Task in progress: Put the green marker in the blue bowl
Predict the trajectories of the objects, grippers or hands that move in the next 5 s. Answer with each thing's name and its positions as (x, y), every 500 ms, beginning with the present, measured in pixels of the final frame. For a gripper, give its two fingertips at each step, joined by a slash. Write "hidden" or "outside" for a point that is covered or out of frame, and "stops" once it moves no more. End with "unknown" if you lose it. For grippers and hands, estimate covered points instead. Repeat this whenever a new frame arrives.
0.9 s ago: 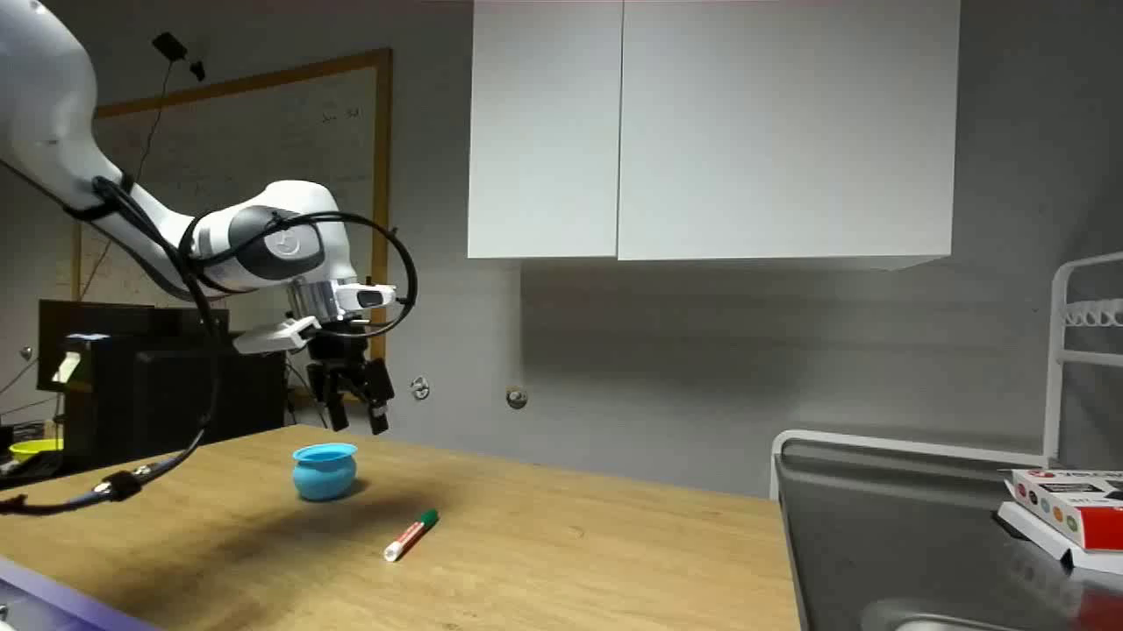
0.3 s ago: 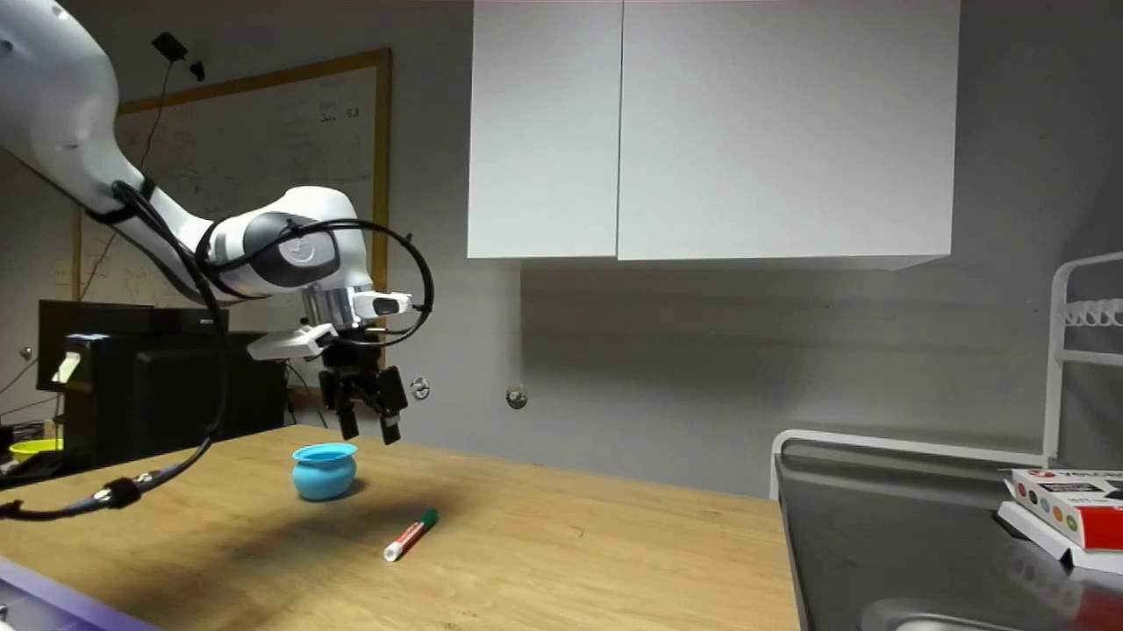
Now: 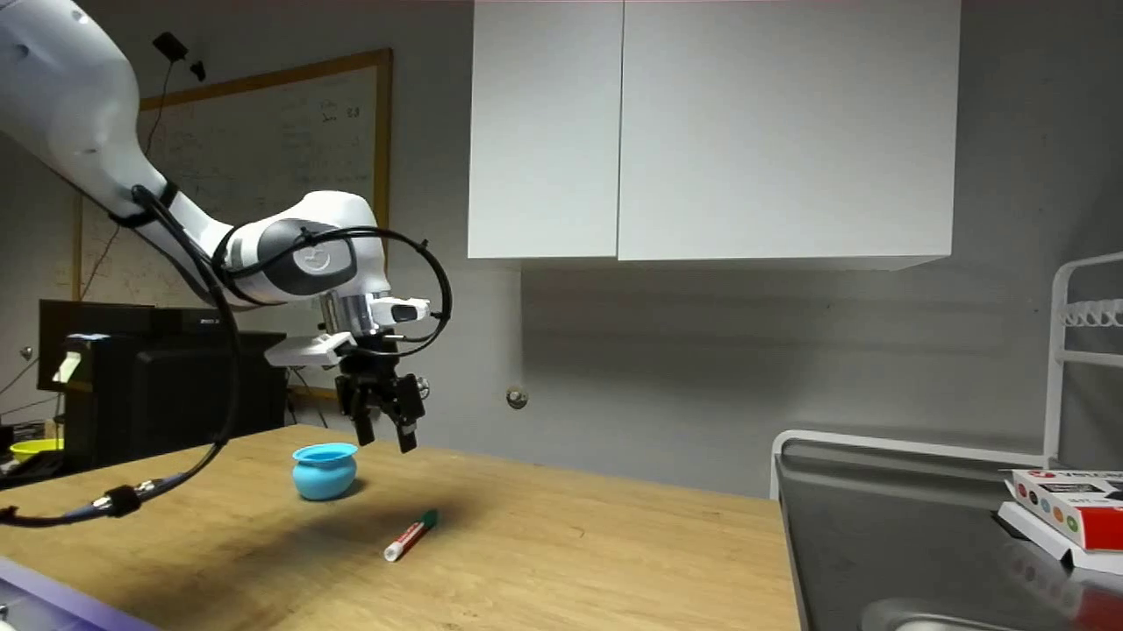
marker with green cap: (411, 535) (411, 535) (411, 535) (411, 535) (412, 535) (419, 533) (435, 497) (418, 439) (392, 399) (368, 390) (343, 396)
gripper: (408, 450)/(369, 445) (420, 487)/(373, 481) (426, 511)/(375, 507) (441, 523)/(388, 519) (442, 546)/(400, 542) (434, 542)/(421, 541) (444, 505)/(434, 504) (427, 443)/(421, 440) (395, 396)/(391, 393) (370, 394)/(367, 391) (342, 401)/(338, 399)

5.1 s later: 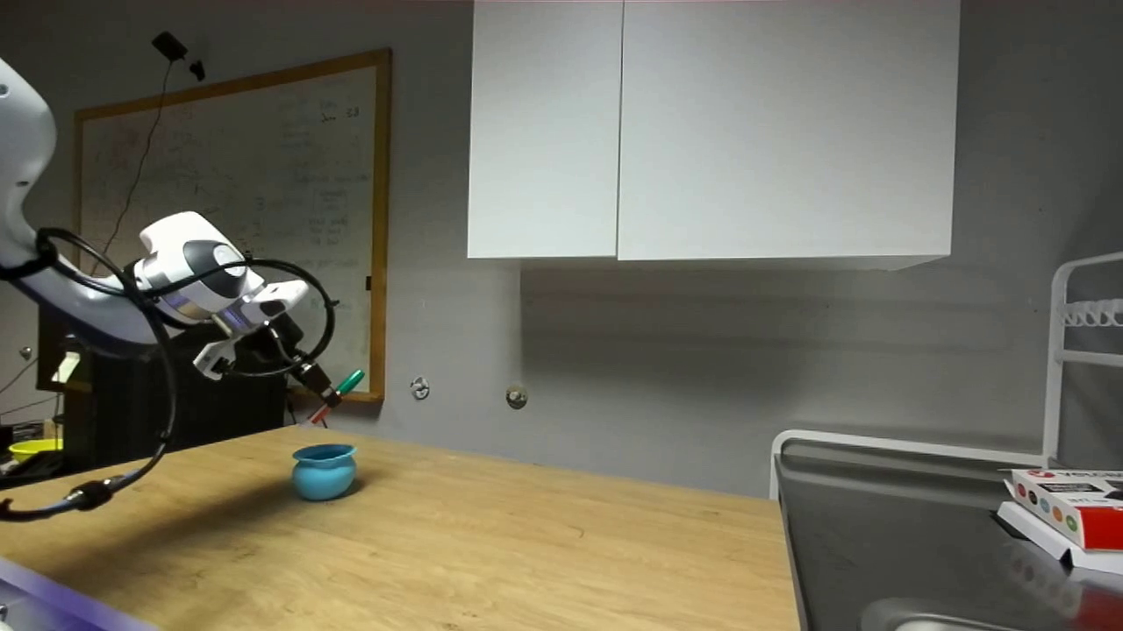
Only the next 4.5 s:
marker with green cap: (335, 398) (335, 418) (356, 424) (361, 428) (361, 431) (361, 434) (359, 437) (357, 441) (356, 445) (355, 450)
gripper: (337, 403)/(333, 401) (338, 419)/(334, 418) (360, 428)/(357, 427) (377, 435)/(374, 434) (375, 437)/(372, 436) (361, 436)/(358, 436) (353, 434)/(350, 434) (357, 445)/(354, 444) (353, 457)/(347, 456) (348, 447)/(334, 446)

